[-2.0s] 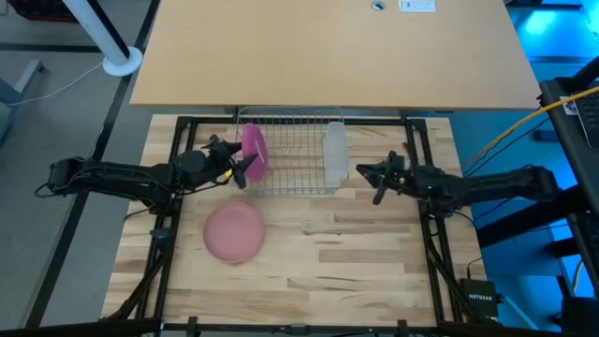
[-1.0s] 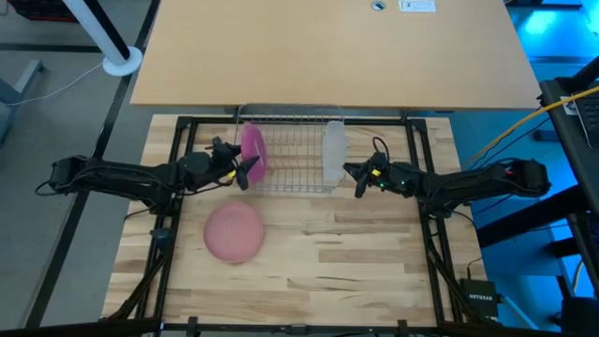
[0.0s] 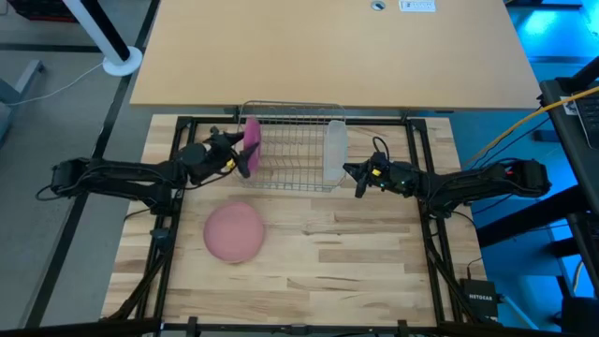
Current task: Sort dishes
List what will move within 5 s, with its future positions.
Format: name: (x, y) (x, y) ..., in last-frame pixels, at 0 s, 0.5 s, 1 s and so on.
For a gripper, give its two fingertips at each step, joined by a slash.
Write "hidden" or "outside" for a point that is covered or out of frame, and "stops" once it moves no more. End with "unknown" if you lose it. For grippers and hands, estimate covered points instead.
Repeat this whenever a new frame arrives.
magenta plate: (252, 147) (258, 147) (267, 137) (261, 129) (264, 142) (262, 143) (257, 140) (257, 141) (257, 139) (256, 136) (266, 136)
robot's left gripper: (251, 133)/(259, 143) (257, 134)/(262, 141) (270, 124)/(272, 126) (268, 126)/(268, 126) (269, 132)/(269, 132) (266, 128)/(266, 128) (260, 126)/(261, 126) (261, 128)/(264, 128) (256, 125)/(262, 126) stops

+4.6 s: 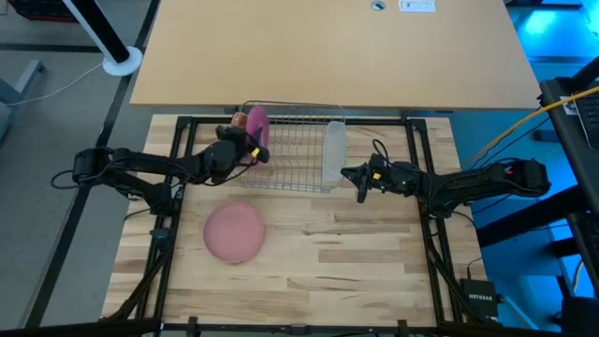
magenta plate: (256, 135) (268, 136) (282, 139) (289, 138) (289, 137) (289, 137) (289, 137) (289, 136) (285, 131) (276, 116) (275, 121)
robot's left gripper: (255, 124)/(262, 127) (255, 125)/(262, 129) (259, 127)/(259, 127) (273, 140)/(277, 144) (273, 142)/(276, 149) (284, 141)/(286, 147) (285, 139)/(286, 146) (278, 142)/(278, 148) (279, 148)/(279, 151) (285, 133)/(285, 133) (276, 130)/(276, 130)

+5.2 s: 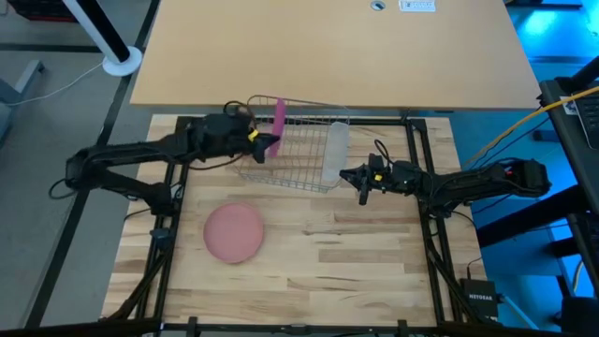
magenta plate: (277, 128) (264, 131) (260, 130) (257, 129) (254, 131) (253, 135) stops
robot's left gripper: (279, 136)/(279, 136) (259, 133)/(259, 133) (256, 132)/(256, 132) (253, 130)/(253, 130) (248, 134)/(248, 134) (248, 139)/(249, 139) (246, 138)/(248, 138) (247, 139)/(249, 140) (246, 140)/(248, 141) (248, 151)/(249, 152) (239, 145)/(241, 147)

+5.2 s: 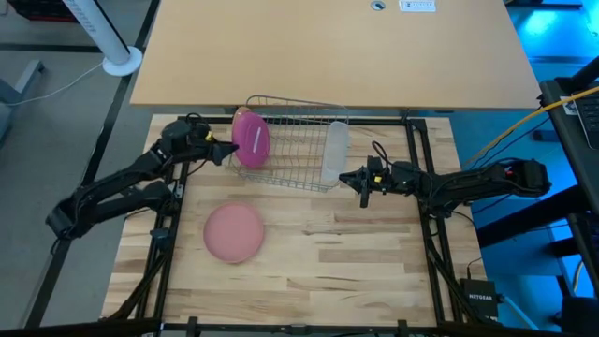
robot's left gripper: (236, 144)/(239, 146) (229, 143)/(231, 146) (225, 176)/(222, 180) (238, 203)/(236, 207) (266, 209)/(265, 211) (258, 179)/(257, 188) (248, 178)/(249, 193) (232, 243)/(229, 256) (234, 260)/(233, 270) (235, 259)/(235, 266) (233, 261)/(233, 262)

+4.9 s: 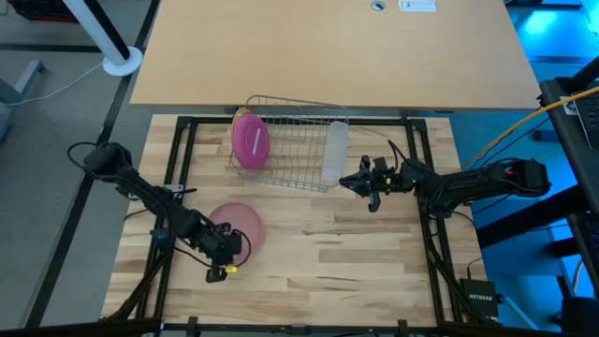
rose pink plate: (234, 232) (234, 232) (234, 232) (235, 233) (239, 234) (251, 234) (266, 222) (278, 184) (285, 146) (282, 135) (277, 138)
robot's left gripper: (233, 262)/(233, 262) (233, 261)/(233, 262) (233, 258)/(233, 264) (233, 261)/(233, 262) (233, 262)/(233, 262) (250, 261)/(250, 261) (263, 250)/(263, 250) (270, 215)/(270, 215) (283, 163)/(283, 163) (279, 144)/(279, 144) (273, 146)/(273, 146)

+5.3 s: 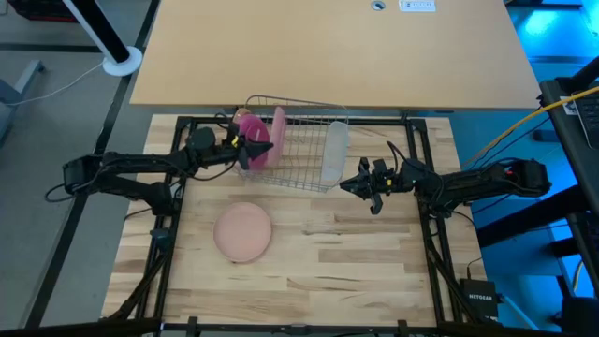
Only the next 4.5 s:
robot's left gripper: (273, 145)/(273, 145) (273, 143)/(273, 143) (273, 148)/(273, 148) (273, 143)/(273, 143) (276, 141)/(276, 141) (273, 132)/(273, 132) stops

